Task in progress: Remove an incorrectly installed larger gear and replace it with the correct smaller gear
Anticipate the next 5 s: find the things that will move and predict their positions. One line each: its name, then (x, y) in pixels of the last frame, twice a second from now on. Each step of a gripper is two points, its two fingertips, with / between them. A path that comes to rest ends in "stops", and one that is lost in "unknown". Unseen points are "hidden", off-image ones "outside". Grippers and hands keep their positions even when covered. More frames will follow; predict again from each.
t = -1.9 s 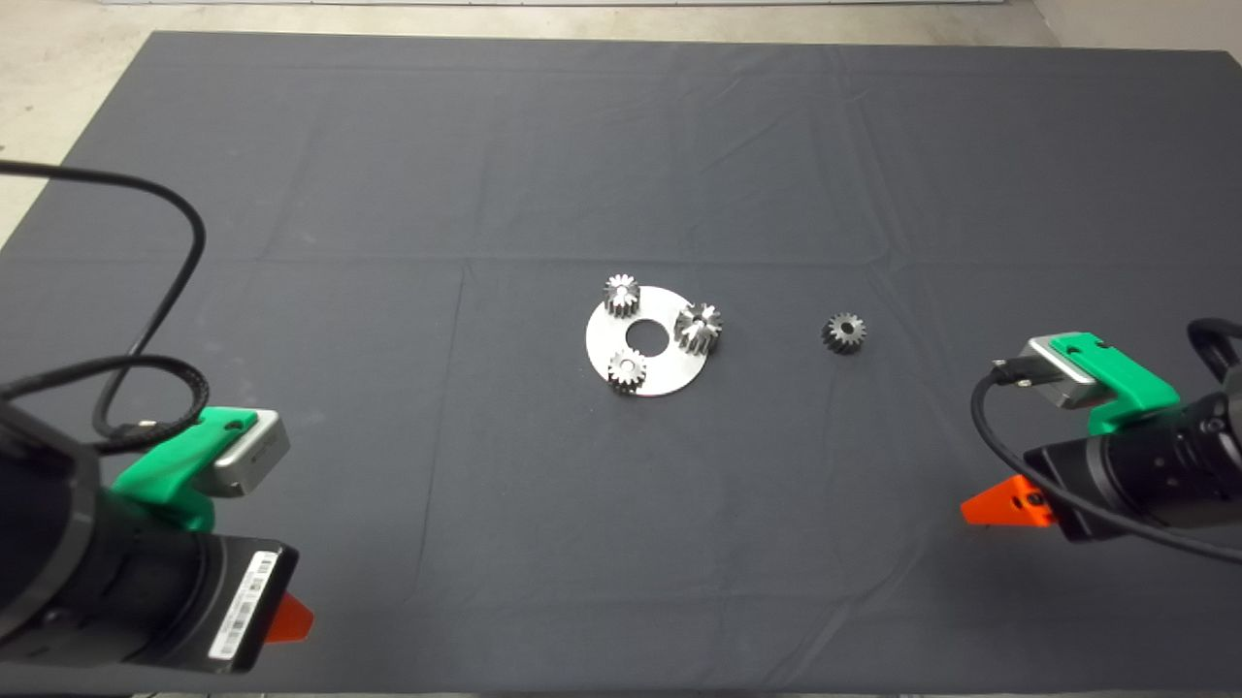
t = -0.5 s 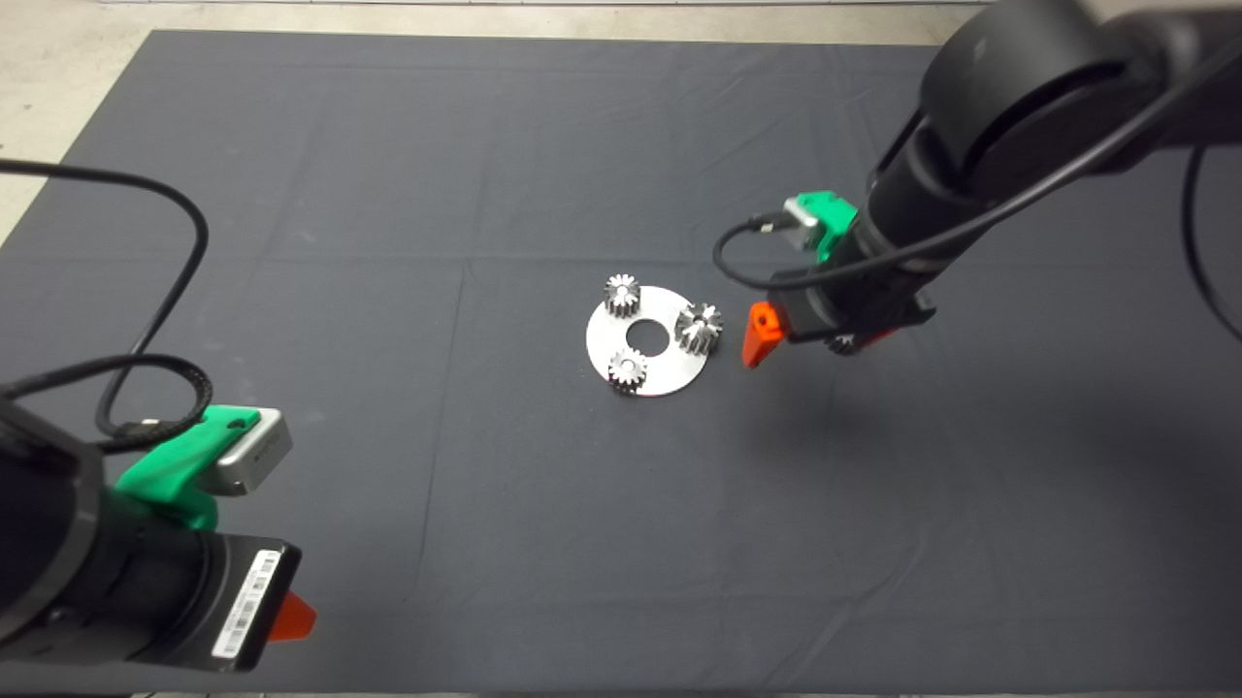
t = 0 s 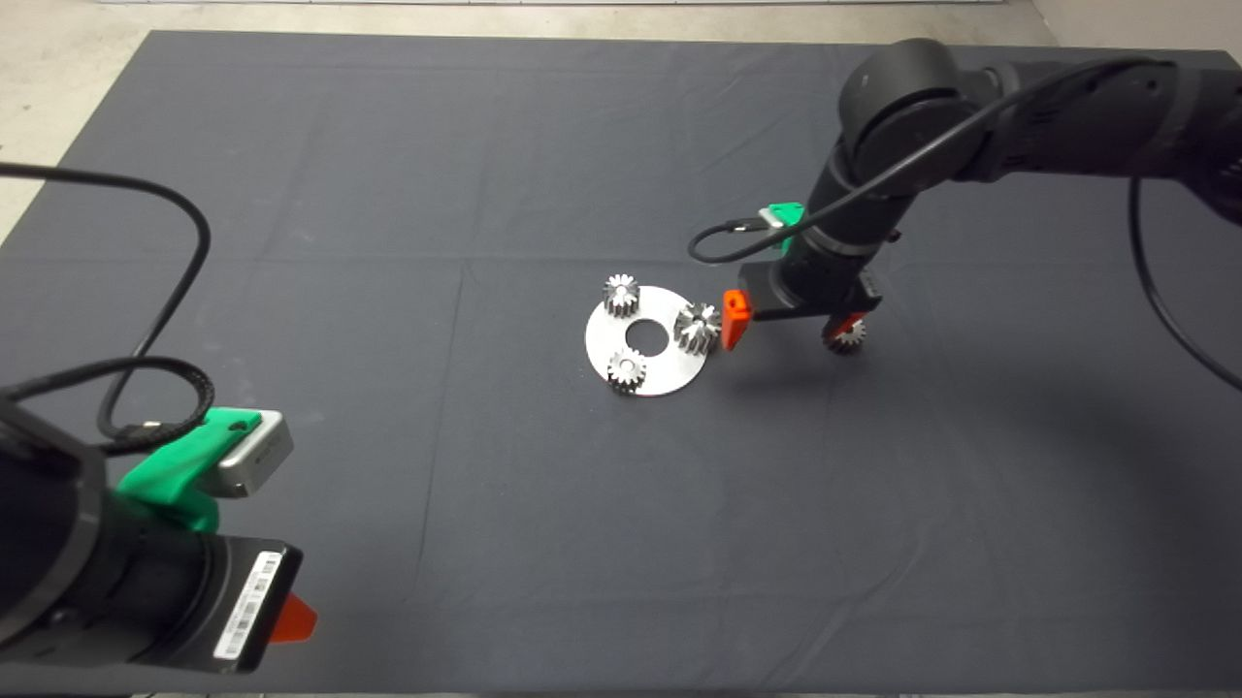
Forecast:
left gripper: (316, 615)/(310, 632) (316, 615)/(310, 632) (317, 614)/(311, 632) (319, 610)/(313, 628) (325, 606)/(319, 624) (330, 609)/(324, 628) (334, 615)/(328, 634) (344, 611)/(338, 630) (345, 609)/(340, 628) (354, 611)/(348, 630) (361, 613)/(355, 632)
right gripper: (728, 349)/(829, 337) (684, 354)/(777, 336) (668, 387)/(758, 367) (660, 380)/(749, 357) (661, 350)/(749, 329) (663, 345)/(746, 325) (664, 364)/(739, 343) (658, 370)/(735, 347) (658, 370)/(732, 347) (670, 361)/(740, 338) (680, 351)/(745, 328)

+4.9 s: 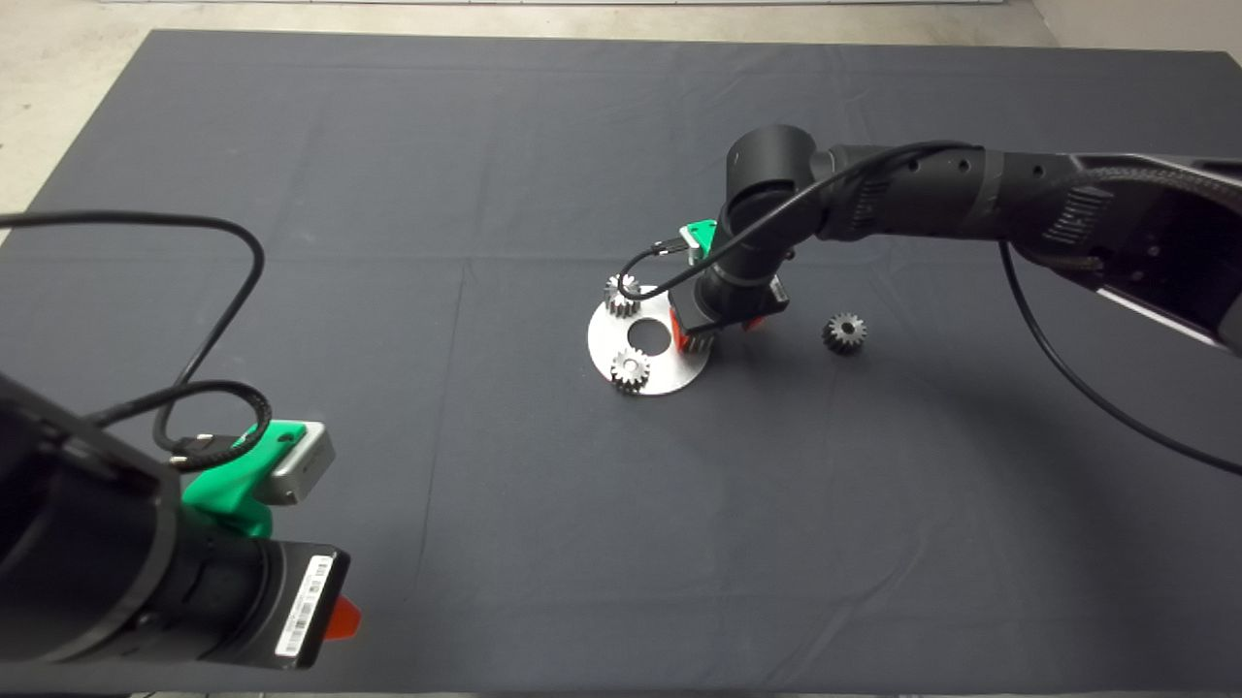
large steel gear: (701, 330) (701, 330) (701, 330) (701, 330) (702, 330) (702, 330) (707, 320) (716, 303) (724, 286) (798, 281) (916, 283)
right gripper: (681, 353)/(747, 330) (669, 341)/(734, 321) (663, 336)/(726, 317) (665, 335)/(724, 316) (670, 335)/(724, 317) (676, 335)/(724, 318) (683, 325)/(728, 308) (691, 306)/(736, 290) (699, 287)/(744, 271) (772, 279)/(818, 267) (889, 279)/(937, 273)

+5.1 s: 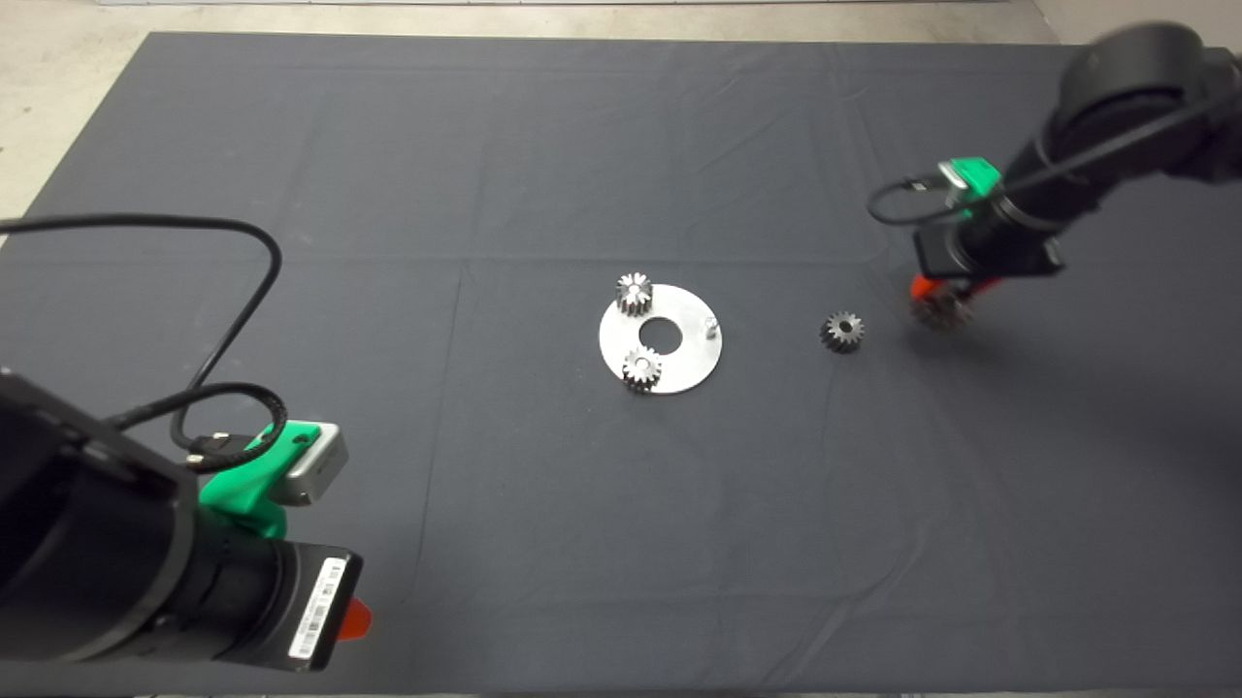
large steel gear: (941, 304) (998, 378) (976, 401) (963, 402) (951, 403) (935, 401) stops
left gripper: (371, 613)/(365, 632) (402, 615)/(396, 634) (402, 618)/(396, 638) (405, 614)/(399, 633) (408, 609)/(402, 628) (408, 609)/(402, 628) (408, 609)/(402, 629) (408, 613)/(402, 632) (408, 614)/(402, 633) (408, 616)/(402, 636) (412, 624)/(406, 644)
right gripper: (916, 299)/(963, 297) (967, 370)/(1015, 370) (947, 392)/(996, 394) (935, 393)/(984, 394) (924, 394)/(972, 394) (915, 393)/(968, 391) (891, 370)/(965, 366) (851, 279)/(938, 272) (834, 311)/(917, 303) (819, 338)/(898, 330) (808, 348)/(885, 340)

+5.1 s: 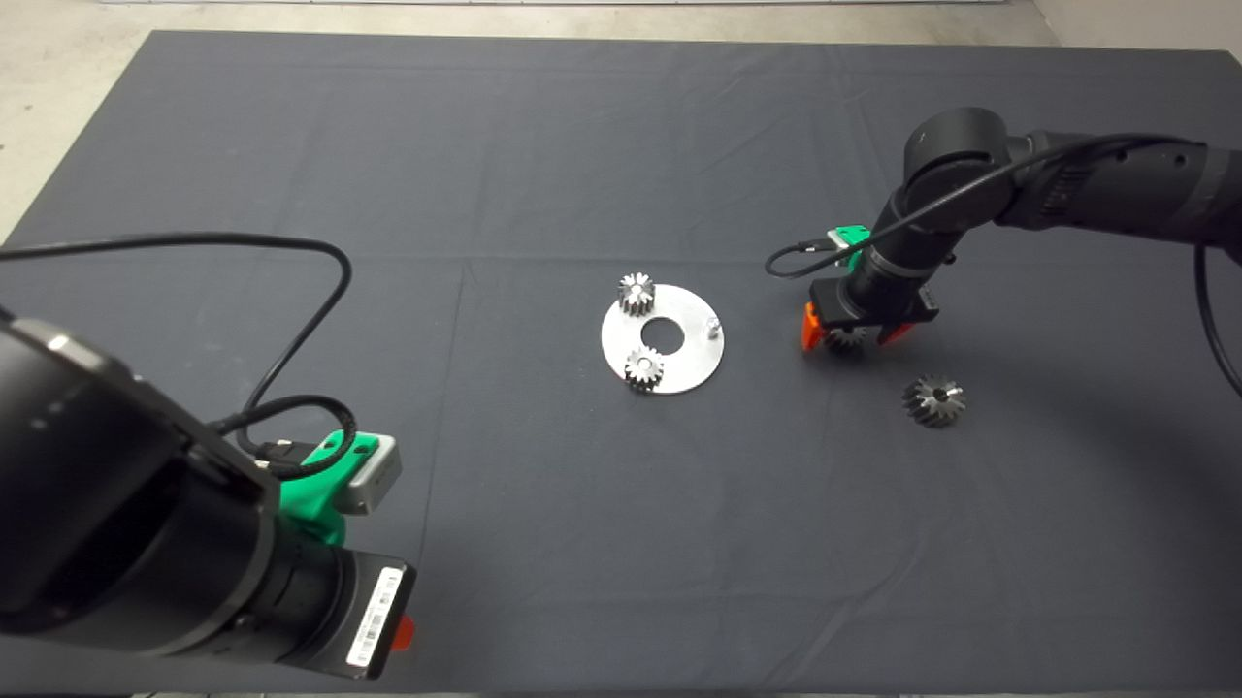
small steel gear: (844, 334) (844, 334) (844, 334) (844, 334) (844, 334) (840, 334) (823, 335) (821, 334) (825, 310) (831, 280) (767, 272)
right gripper: (805, 351)/(881, 343) (809, 340)/(883, 332) (811, 343)/(883, 334) (811, 348)/(880, 338) (811, 349)/(875, 339) (807, 349)/(860, 338) (797, 349)/(844, 337) (797, 347)/(841, 336) (800, 322)/(845, 311) (804, 290)/(850, 281) (742, 282)/(788, 273)

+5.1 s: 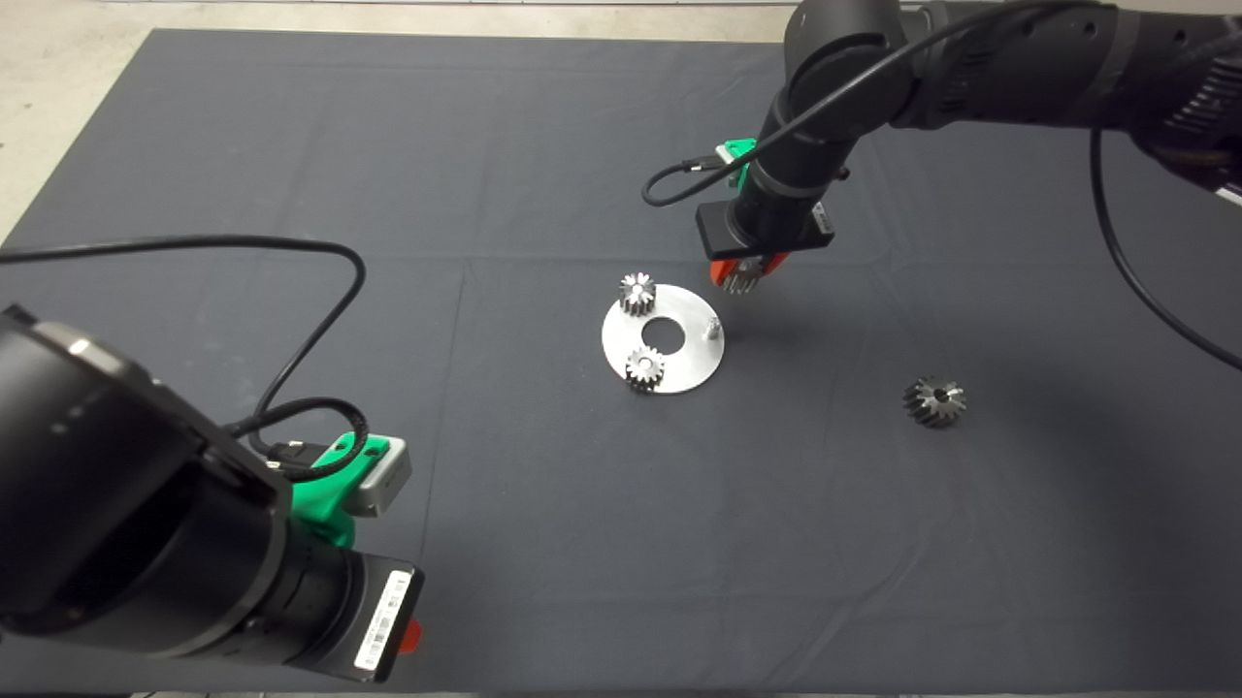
small steel gear: (741, 273) (728, 305) (730, 310) (722, 316) (714, 322) (713, 326) (725, 327) (729, 324) (711, 312) stops
right gripper: (716, 283)/(763, 273) (705, 313)/(749, 305) (706, 320)/(751, 310) (698, 326)/(743, 316) (690, 332)/(735, 322) (689, 336)/(734, 326) (702, 337)/(747, 327) (706, 333)/(750, 323) (689, 320)/(733, 310) stops

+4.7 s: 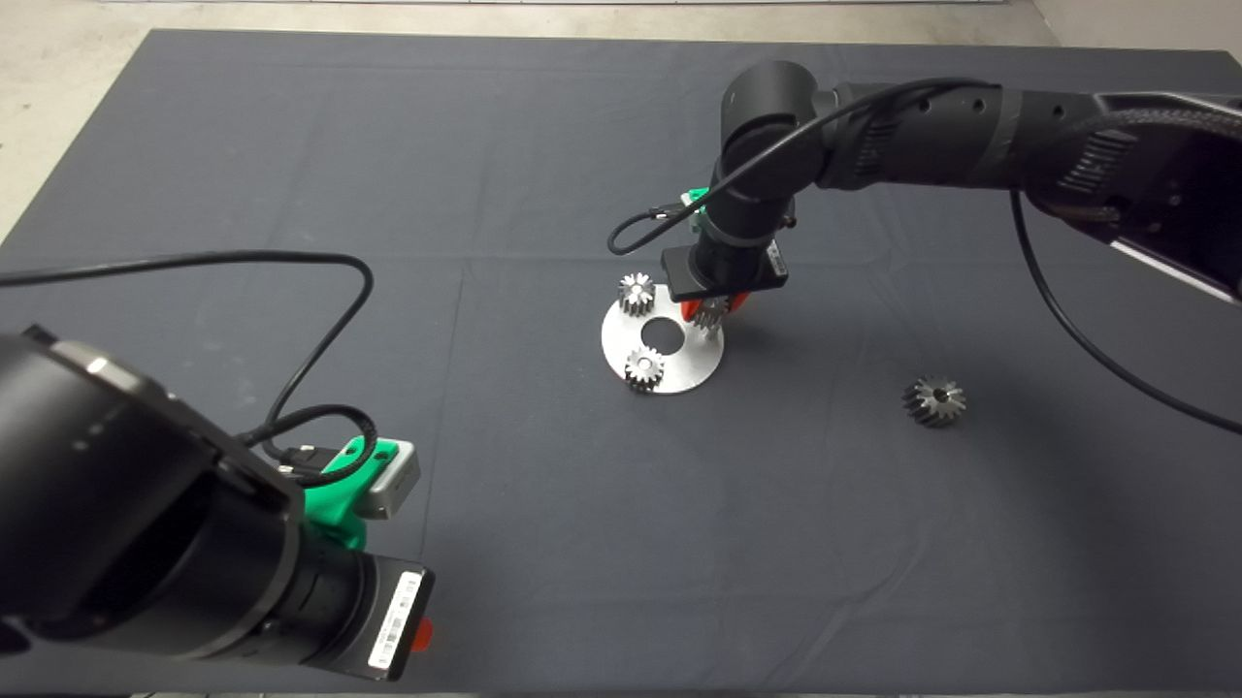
small steel gear: (708, 310) (711, 312) (714, 315) (716, 316) (716, 317) (720, 327) (723, 335) stops
right gripper: (687, 318)/(732, 308) (689, 320)/(734, 310) (691, 322)/(736, 313) (693, 324)/(737, 314) (694, 325)/(737, 315) (699, 334)/(743, 325) (702, 342)/(747, 333) (701, 344)/(746, 335) (701, 346)/(746, 337) stops

